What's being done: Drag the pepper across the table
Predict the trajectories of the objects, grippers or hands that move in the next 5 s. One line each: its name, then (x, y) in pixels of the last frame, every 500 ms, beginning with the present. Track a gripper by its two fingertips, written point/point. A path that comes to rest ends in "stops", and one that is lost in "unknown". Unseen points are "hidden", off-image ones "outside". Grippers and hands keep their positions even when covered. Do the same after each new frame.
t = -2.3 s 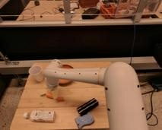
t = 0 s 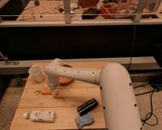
robot's right gripper: (55, 96)/(50, 89) (52, 93)/(51, 92) (51, 96)/(49, 90) (52, 100)/(47, 86) (50, 99)/(46, 86) (49, 99)/(45, 86) (46, 97)/(44, 90) (47, 96)/(46, 91) (46, 93)/(46, 92) stops

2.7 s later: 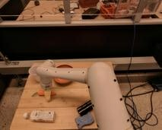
orange pepper: (46, 93) (46, 93) (46, 93) (46, 93) (46, 93) (46, 93) (49, 93) (54, 93) (60, 94) (67, 95) (75, 95)
robot's right gripper: (47, 99)/(44, 88) (46, 96)/(44, 91) (46, 95)/(45, 92) (46, 93)/(46, 92) (46, 93)/(45, 92) (45, 93)/(45, 92) (46, 94)/(46, 91) (52, 93)/(52, 92) (60, 94)/(60, 93) (67, 95)/(67, 94) (76, 95)/(76, 94)

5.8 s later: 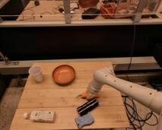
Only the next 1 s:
orange pepper: (89, 96) (95, 96) (103, 99)
robot's right gripper: (89, 96)/(89, 95) (96, 98)/(96, 97) (103, 100)/(103, 99)

